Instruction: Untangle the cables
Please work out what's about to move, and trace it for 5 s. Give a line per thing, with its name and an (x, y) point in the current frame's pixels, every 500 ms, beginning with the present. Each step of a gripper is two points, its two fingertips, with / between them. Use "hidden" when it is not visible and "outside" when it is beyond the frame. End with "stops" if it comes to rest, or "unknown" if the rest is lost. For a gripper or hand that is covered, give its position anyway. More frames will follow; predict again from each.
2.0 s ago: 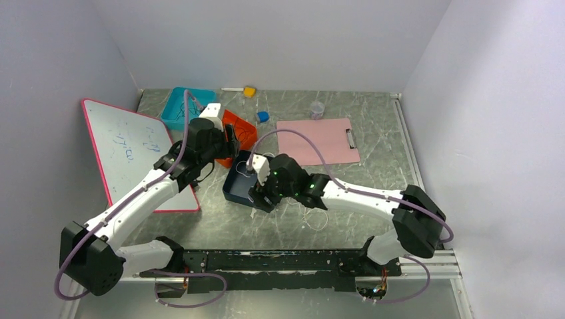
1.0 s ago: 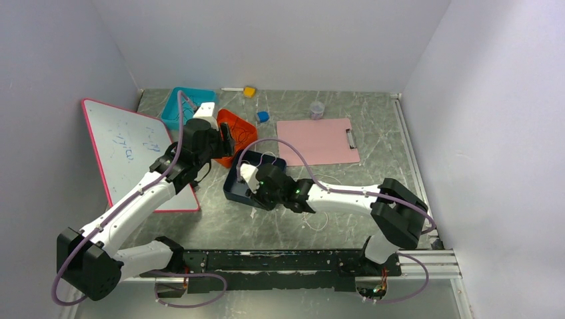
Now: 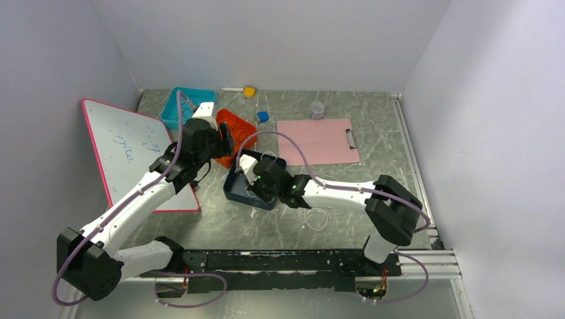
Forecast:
robot's left gripper: (217, 141)/(233, 141) (217, 141)/(233, 140) (217, 141)/(233, 141) (223, 145)/(239, 146) stops
robot's right gripper: (255, 190)/(255, 190) (256, 181)/(256, 181) (257, 169)/(262, 164) (264, 153)/(272, 148) (266, 153)/(275, 147) (267, 156)/(273, 151) (268, 154)/(269, 153) (259, 166)/(260, 166) (252, 174)/(253, 174) (253, 174)/(254, 173) (260, 168)/(267, 163)

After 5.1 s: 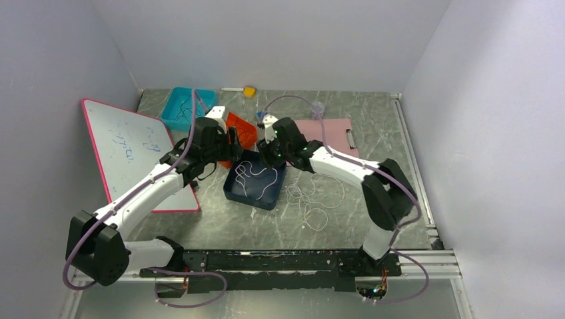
white cable: (306, 199) (306, 199) (306, 199) (306, 199) (306, 199) (308, 196) (313, 190) (313, 190) (314, 187) (315, 179) (319, 166)
white cable: (319, 200) (319, 200) (319, 200) (319, 201) (318, 201) (317, 195) (317, 186) (318, 183) (320, 178) (326, 165) (339, 146)
robot's left gripper: (226, 148)/(241, 148) (243, 144)/(257, 147) (273, 156)/(285, 162) (273, 156)/(285, 162) (273, 155)/(285, 160) (281, 153)/(295, 159) (297, 155)/(309, 161) (305, 162)/(314, 168) (310, 166)/(316, 170) (313, 167)/(316, 170) (312, 172)/(316, 174)
robot's right gripper: (261, 162)/(269, 156) (308, 152)/(322, 151) (316, 180)/(327, 183) (310, 182)/(318, 184) (309, 182)/(310, 182) (315, 159)/(315, 159) (323, 145)/(323, 145) (325, 140)/(325, 140) (324, 136)/(324, 136) (333, 126)/(333, 126) (349, 111)/(349, 111)

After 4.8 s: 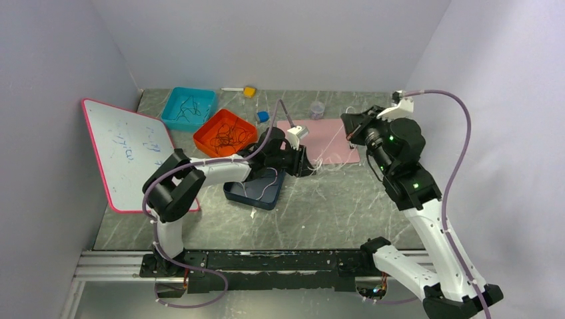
white cable: (317, 167) (322, 165) (328, 154) (337, 141) (341, 168) (345, 162) (348, 165) (350, 153) (343, 136) (323, 126) (299, 122)
white cable: (336, 148) (343, 142) (366, 127) (390, 111) (412, 128) (432, 119) (458, 127) (435, 118) (405, 120) (371, 153) (349, 181)
robot's left gripper: (312, 171)/(316, 173) (313, 175)/(314, 175) (313, 181)/(313, 181) (310, 185)/(310, 185) (312, 185)/(312, 185) (314, 184)/(314, 184) (316, 183)/(316, 183) (317, 183)/(317, 183) (313, 157)/(313, 157) (310, 111)/(310, 111) (288, 100)/(289, 100)
robot's right gripper: (345, 114)/(345, 114) (354, 107)/(354, 107) (385, 80)/(385, 80) (427, 53)/(427, 53) (470, 31)/(470, 31) (527, 14)/(527, 14) outside outside (450, 59)/(450, 59) (404, 105)/(404, 105) (359, 141)/(364, 143)

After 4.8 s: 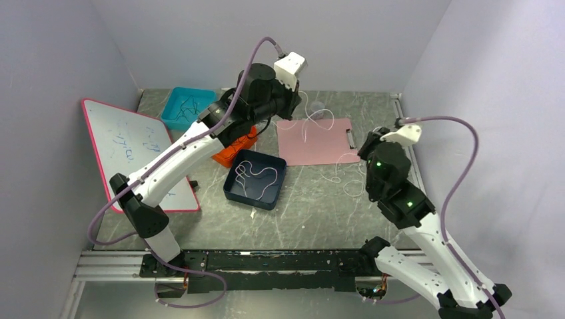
white cable: (309, 119) (278, 127) (267, 146) (263, 165) (260, 168) stops
white cable: (349, 174) (349, 195) stops
robot's left gripper: (300, 98)/(300, 98) (268, 107)/(268, 108) (263, 128)/(263, 128) (254, 147)/(255, 147) (249, 160)/(249, 160) (253, 162)/(253, 163) (255, 158)/(260, 160) (252, 148)/(264, 153) (257, 145)/(268, 149) (262, 140)/(273, 143) (263, 140)/(274, 143)
robot's right gripper: (371, 132)/(372, 132) (347, 145)/(361, 150) (313, 147)/(328, 146) (309, 146)/(324, 145) (309, 147)/(324, 145) (309, 148)/(324, 146) (309, 150)/(324, 149) (308, 152)/(324, 150) (302, 158)/(316, 154) (259, 180)/(270, 170) (245, 172)/(250, 167)

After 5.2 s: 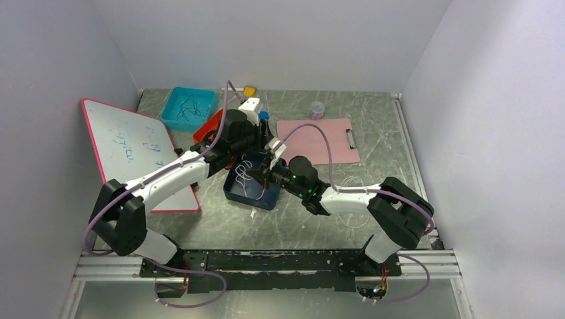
white cable: (350, 199) (350, 199) (350, 199) (350, 199) (350, 199) (350, 199) (351, 197) (352, 195) (337, 181) (316, 165) (287, 156)
robot's left gripper: (264, 137)/(275, 139) (257, 109)/(268, 110) (244, 115)/(257, 116) (243, 131)/(254, 133) (263, 147)/(273, 150) (261, 147)/(271, 150) (261, 147)/(271, 150) (262, 148)/(272, 151) (268, 148)/(278, 151) (264, 144)/(274, 146) (227, 132)/(238, 132)
robot's right gripper: (246, 170)/(246, 170) (250, 179)/(250, 179) (255, 173)/(263, 167) (288, 153)/(300, 152) (347, 162)/(359, 168) (347, 173)/(358, 182) (346, 173)/(356, 183) (348, 172)/(349, 174) (347, 148)/(347, 148) (332, 137)/(332, 137) (281, 136)/(281, 136)

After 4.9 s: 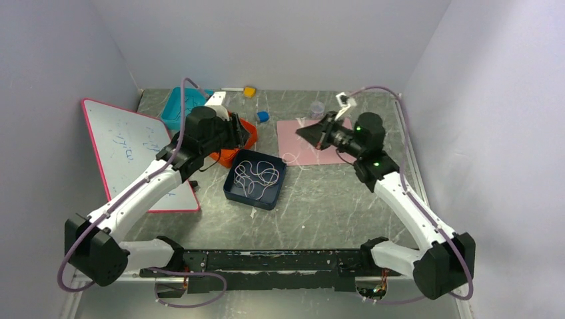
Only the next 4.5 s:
white cable: (301, 153) (273, 162) (255, 171) (252, 181) stops
robot's left gripper: (238, 133)/(249, 134) (210, 130)/(222, 129) (210, 135)/(221, 134) (211, 136)/(222, 135) (213, 138)/(225, 137) (212, 139)/(228, 137) (202, 129)/(221, 127) (179, 143)/(207, 139) (178, 148)/(205, 142) (171, 150)/(197, 141)
robot's right gripper: (297, 131)/(297, 131) (249, 146)/(249, 146) (248, 153)/(248, 153) (248, 171)/(248, 171) (246, 179)/(249, 178) (247, 154)/(262, 149) (296, 134)/(315, 132) (335, 147)/(364, 148) (335, 151)/(364, 155) (338, 145)/(366, 150)

